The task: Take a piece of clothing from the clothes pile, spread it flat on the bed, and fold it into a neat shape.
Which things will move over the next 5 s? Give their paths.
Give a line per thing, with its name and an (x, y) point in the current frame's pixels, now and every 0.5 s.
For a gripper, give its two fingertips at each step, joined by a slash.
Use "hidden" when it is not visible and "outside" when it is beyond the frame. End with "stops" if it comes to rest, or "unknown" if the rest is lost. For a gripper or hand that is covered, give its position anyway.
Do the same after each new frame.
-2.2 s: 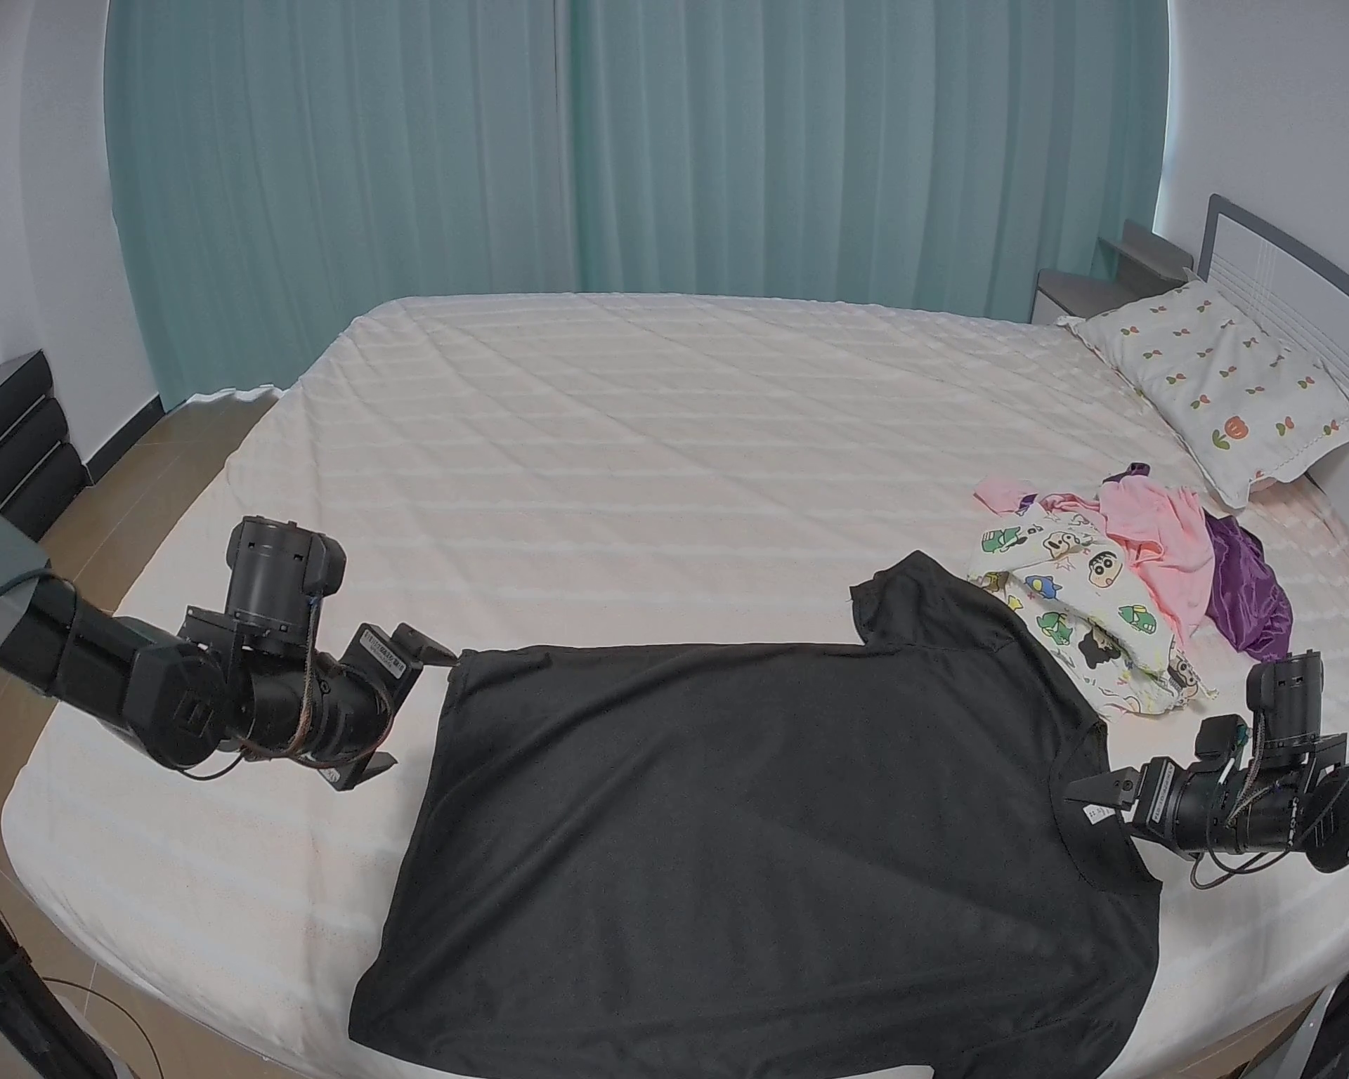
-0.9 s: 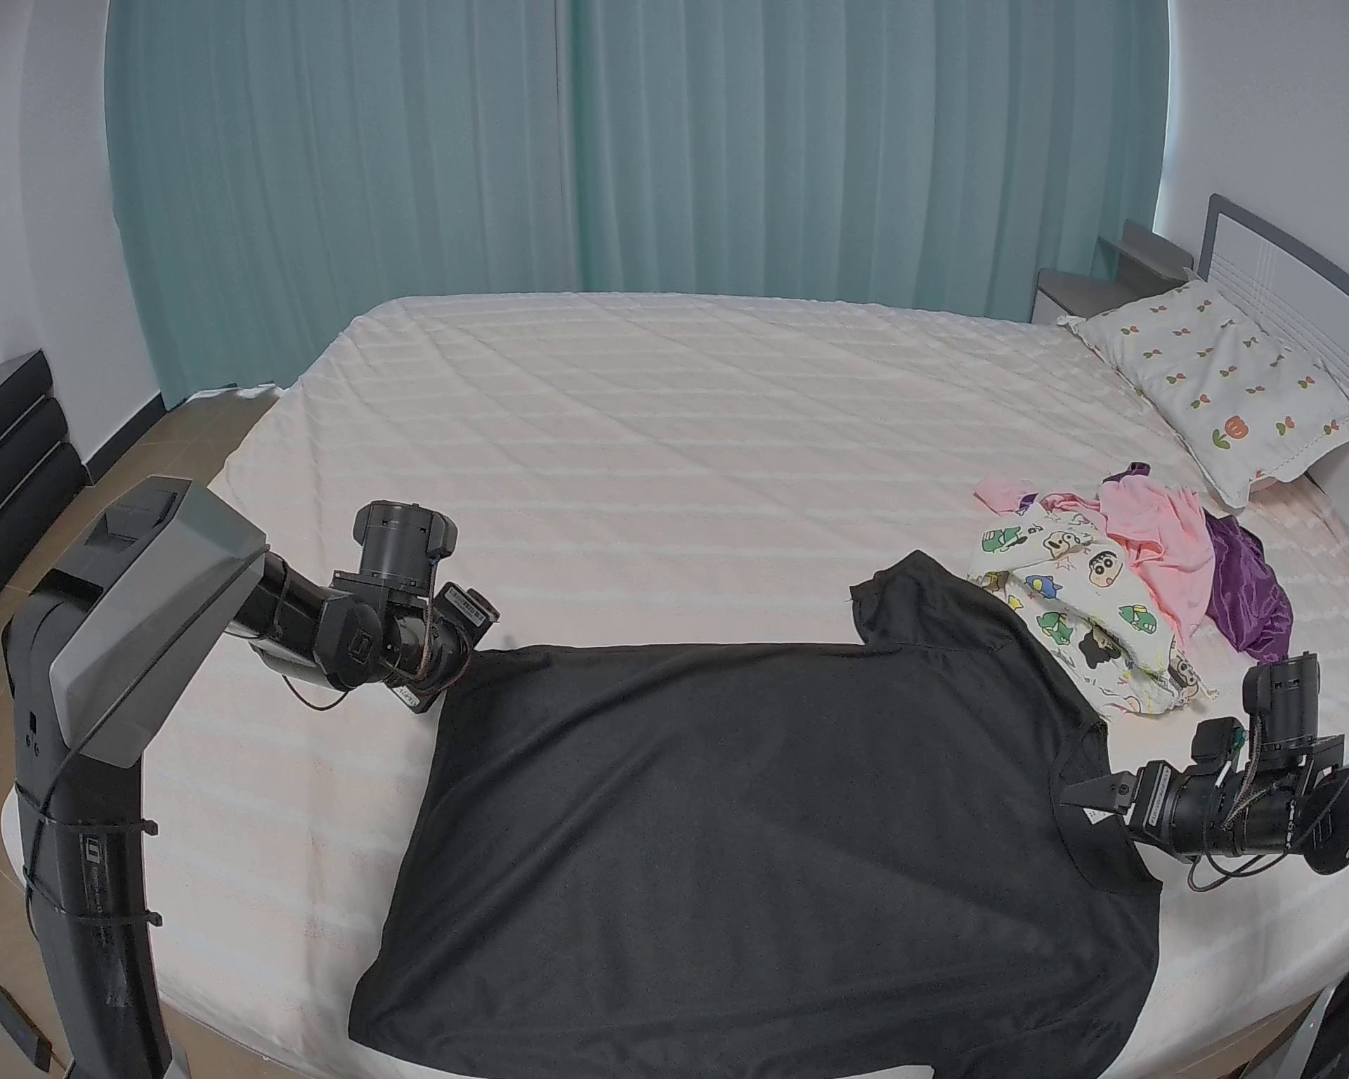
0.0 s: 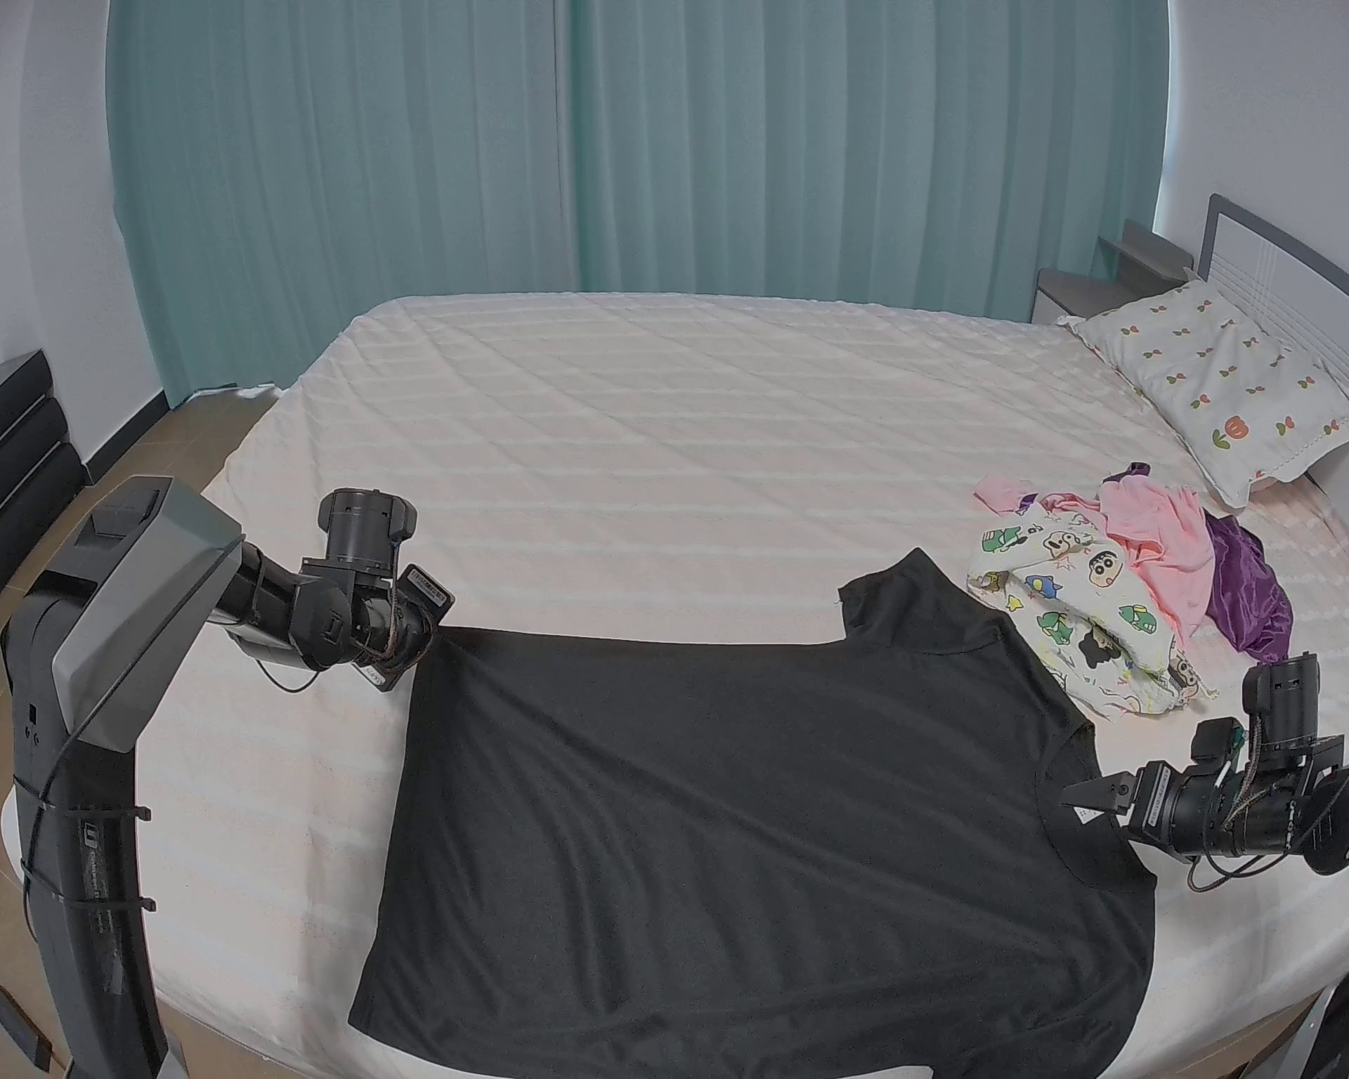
black T-shirt: (763, 849) (759, 849) (759, 849) (759, 849) (759, 849) (759, 849) (761, 847) (765, 847) (767, 847) (771, 810) (771, 752)
robot's left gripper: (431, 633)/(434, 628) (420, 637)/(429, 626) (375, 667)/(429, 591) (375, 714)/(425, 619) (400, 754)/(447, 654) (405, 774)/(453, 674) (405, 774)/(453, 675) (405, 774)/(453, 675) (399, 773)/(448, 672) (391, 810)/(443, 710) (384, 879)/(444, 787)
robot's right gripper: (1068, 790)/(1126, 824) (1070, 784)/(1127, 818) (1069, 727)/(1124, 768) (987, 577)/(1047, 628) (903, 527)/(968, 571) (910, 547)/(971, 587) (952, 562)/(955, 564) (960, 531)/(971, 541) (935, 515)/(987, 568) (973, 613)/(1026, 674) (1038, 690)/(1077, 761)

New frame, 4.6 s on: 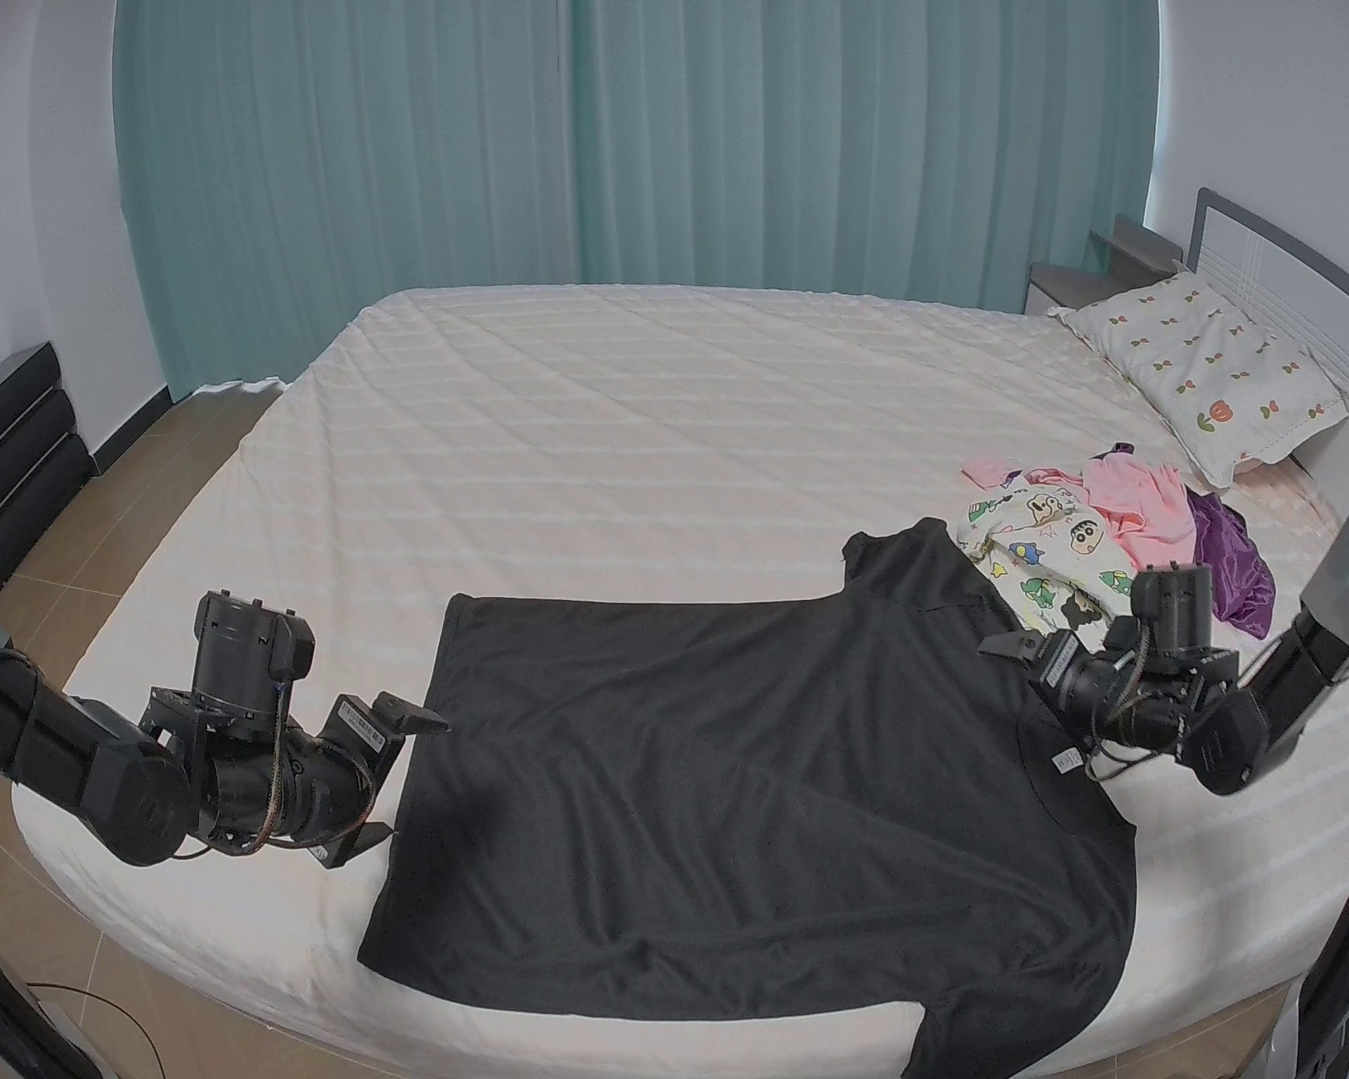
black T-shirt: (771, 801) (771, 740) (771, 737) (771, 734) (771, 731) (771, 729) stops
robot's left gripper: (391, 825)/(443, 726) (383, 885)/(445, 795) (394, 900)/(457, 817) (407, 901)/(466, 826) (422, 874)/(425, 869) (411, 854)/(414, 850) stops
robot's right gripper: (987, 641)/(1039, 704) (1041, 694)/(1080, 764) (1043, 699)/(1082, 769) (1042, 703)/(1081, 773) (1040, 771)/(1095, 819) (1060, 812)/(1119, 851) (1078, 836)/(1081, 838) (1080, 750)/(1083, 753) (1041, 718)/(1092, 768) (1041, 847)/(1097, 877) (1010, 931)/(1072, 947)

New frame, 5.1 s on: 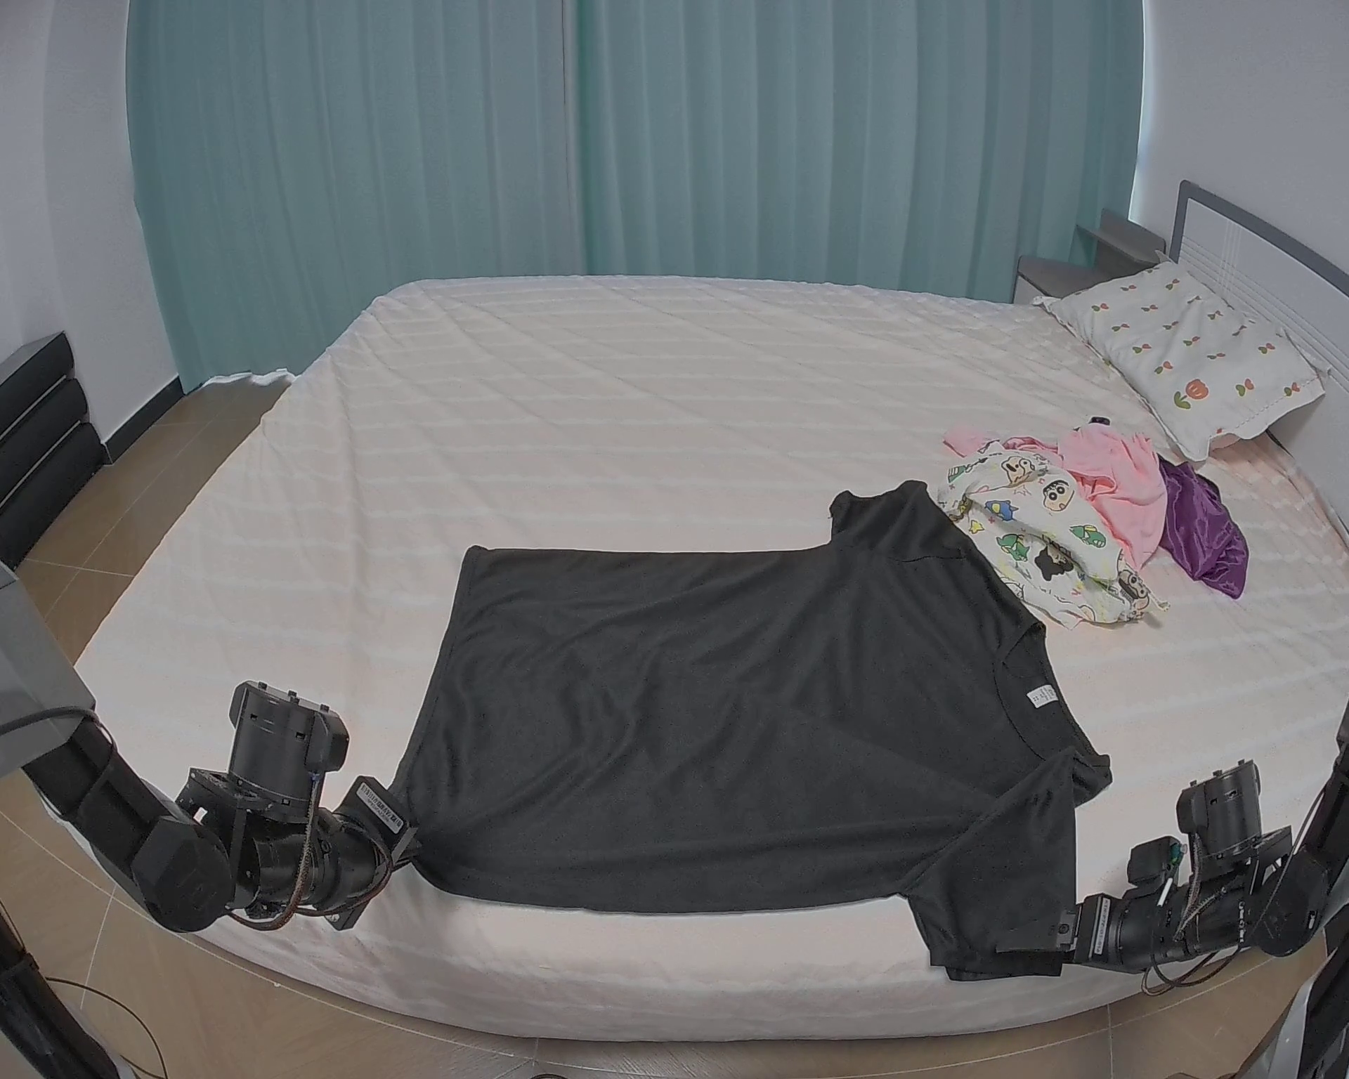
black T-shirt: (763, 723) (763, 723) (767, 728) (772, 736) (774, 744) (777, 724) (780, 703) (782, 686) stops
robot's left gripper: (416, 852)/(419, 847) (416, 852)/(419, 847) (415, 853)/(418, 848) (403, 863)/(406, 858) (393, 898)/(397, 895) (398, 848)/(402, 844) (398, 762)/(401, 757) (421, 734)/(424, 729) (419, 696)/(422, 690) (401, 749)/(404, 744) (421, 704)/(424, 699)
robot's right gripper: (1003, 937)/(1066, 951) (1013, 940)/(1043, 948) (1048, 958)/(1051, 959) (1082, 993)/(1086, 994) (1092, 1005)/(1095, 1005) (1108, 887)/(1111, 888) (1117, 723)/(1119, 726) (1100, 641)/(1103, 644) (1086, 613)/(1089, 616) (1104, 615)/(1107, 619) (1096, 603)/(1099, 606)

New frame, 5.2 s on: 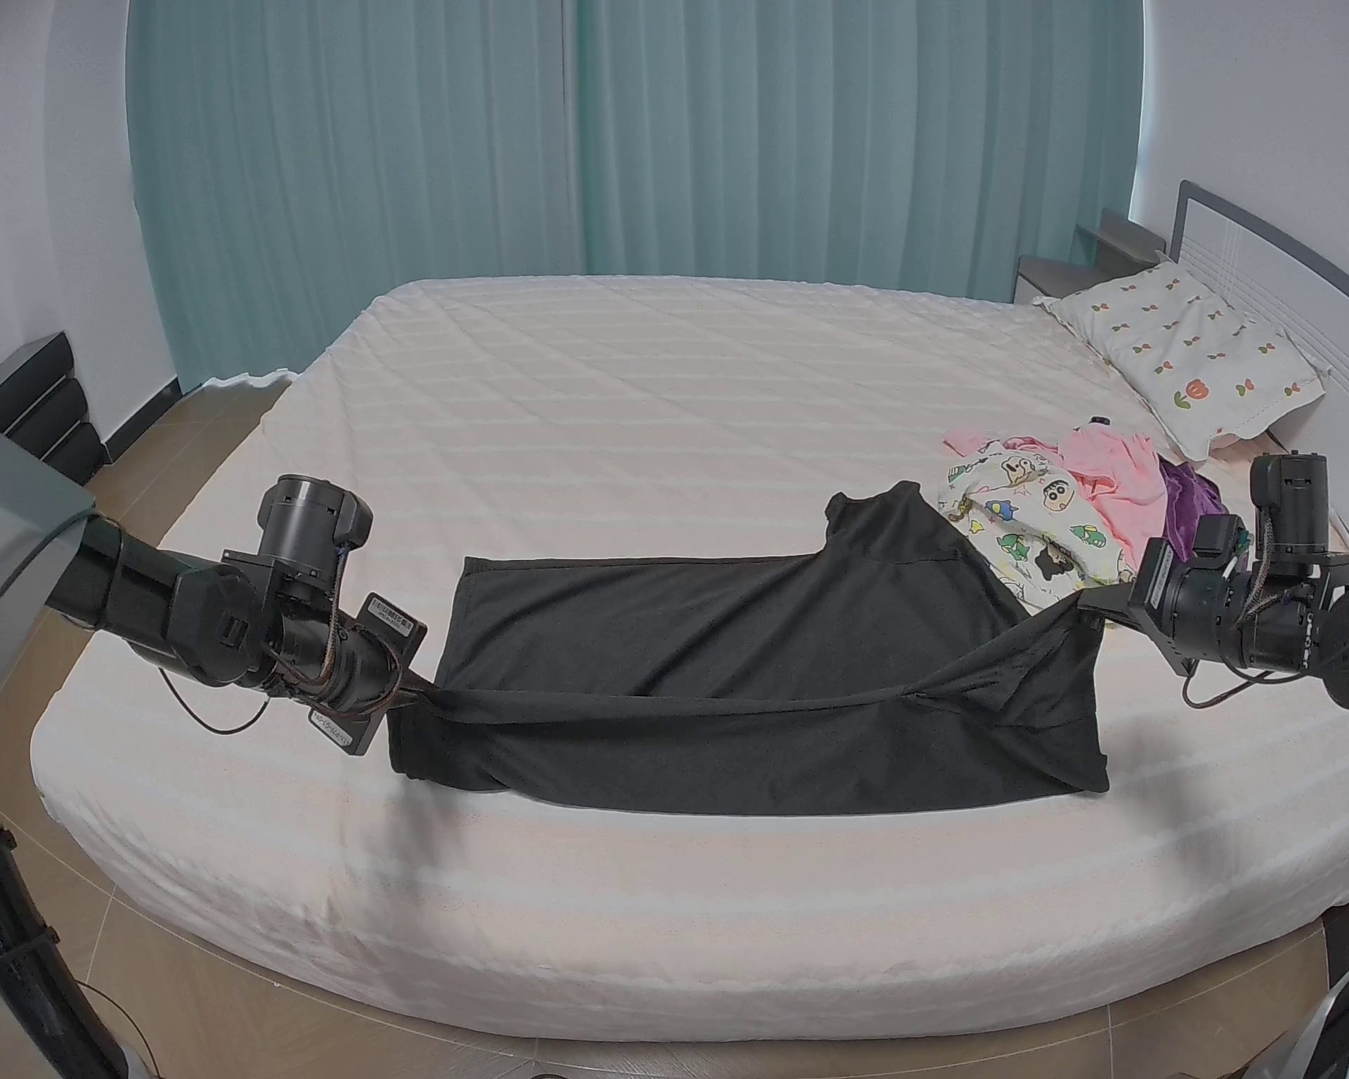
black T-shirt: (778, 674) (778, 674) (778, 674) (778, 675) (780, 680) (780, 701) (782, 738) stops
robot's left gripper: (423, 693)/(426, 687) (446, 675)/(448, 669) (447, 694)/(478, 626) (411, 710)/(452, 616) (386, 745)/(433, 648) (396, 753)/(441, 651) (411, 751)/(456, 654) (428, 753)/(464, 688) (431, 723)/(434, 717) stops
robot's right gripper: (1086, 593)/(1089, 596) (1065, 591)/(1068, 594) (1058, 611)/(1061, 614) (1050, 731)/(1061, 741) (1046, 705)/(1102, 760) (1056, 717)/(1110, 772) (1053, 735)/(1107, 789) (1050, 743)/(1105, 795) (1043, 735)/(1097, 788) (1030, 748)/(1083, 800) (1048, 751)/(1056, 761)

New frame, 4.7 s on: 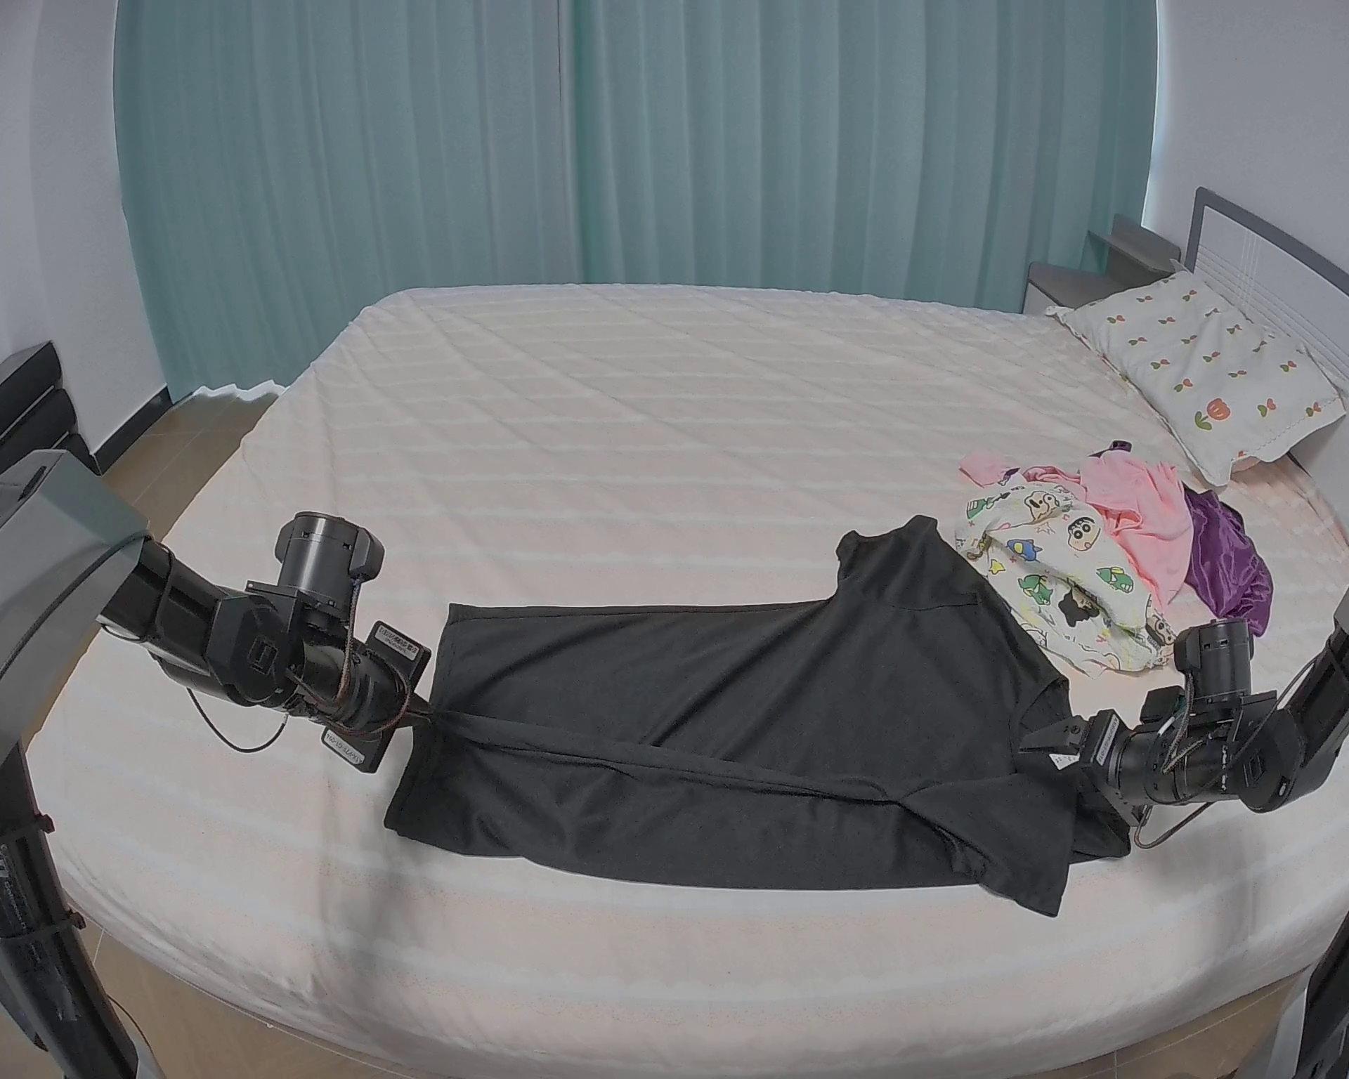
robot's left gripper: (427, 715)/(429, 709) (426, 717)/(428, 712) (406, 704)/(408, 699) (380, 721)/(383, 715) (364, 772)/(367, 766) (360, 805)/(363, 798) (358, 799)/(361, 793) (334, 818)/(337, 813) (338, 804)/(341, 797) (374, 765)/(378, 759) (383, 735)/(386, 730)
robot's right gripper: (1027, 739)/(1078, 794) (1058, 747)/(1060, 751) (1097, 713)/(1099, 717) (1125, 708)/(1127, 711) (1154, 725)/(1155, 729) (1170, 736)/(1171, 740) (1172, 730)/(1174, 734) (1168, 747)/(1170, 750) (1169, 740)/(1171, 743) (1148, 721)/(1149, 725) (1124, 704)/(1126, 708)

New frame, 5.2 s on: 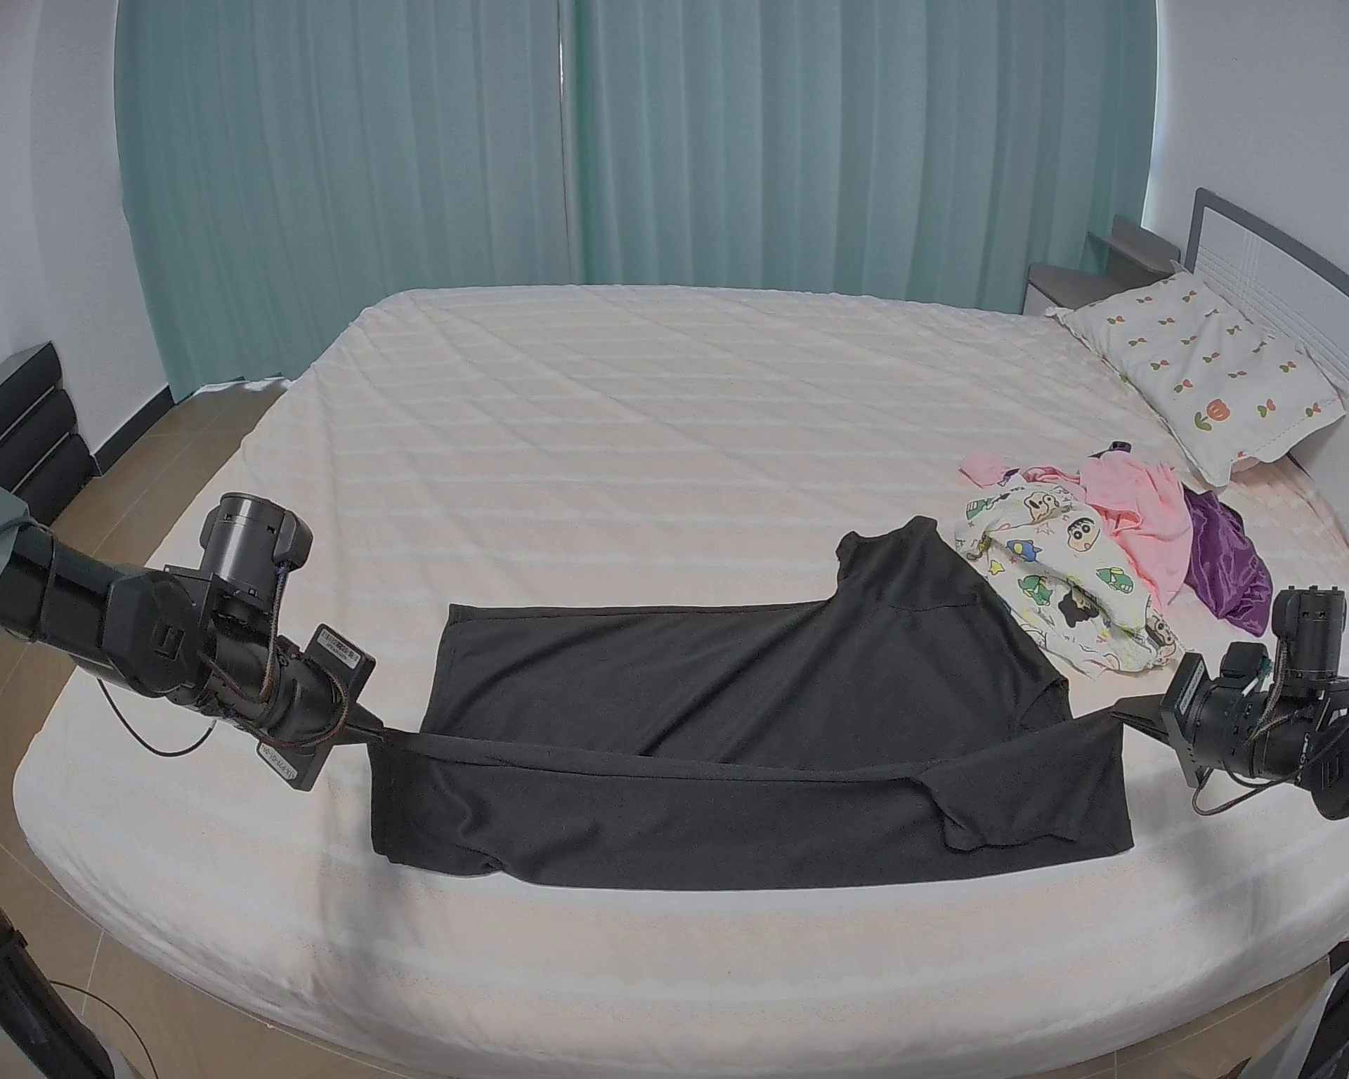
black T-shirt: (778, 738) (778, 738) (778, 738) (778, 738) (778, 738) (773, 752) (767, 769) (758, 777) stops
robot's left gripper: (379, 732)/(382, 727) (396, 723)/(399, 718) (422, 725)/(425, 720) (413, 759)/(446, 700) (375, 753)/(418, 659) (381, 754)/(422, 657) (395, 759)/(440, 663) (384, 694)/(443, 609) (400, 647)/(475, 597) (406, 643)/(480, 602) (423, 643)/(449, 629)
robot's right gripper: (1120, 701)/(1121, 705) (1105, 698)/(1107, 702) (1087, 702)/(1089, 706) (1062, 671)/(1093, 727) (1069, 644)/(1099, 718) (1061, 654)/(1092, 728) (1060, 657)/(1091, 730) (1049, 666)/(1082, 739) (1042, 670)/(1076, 742) stops

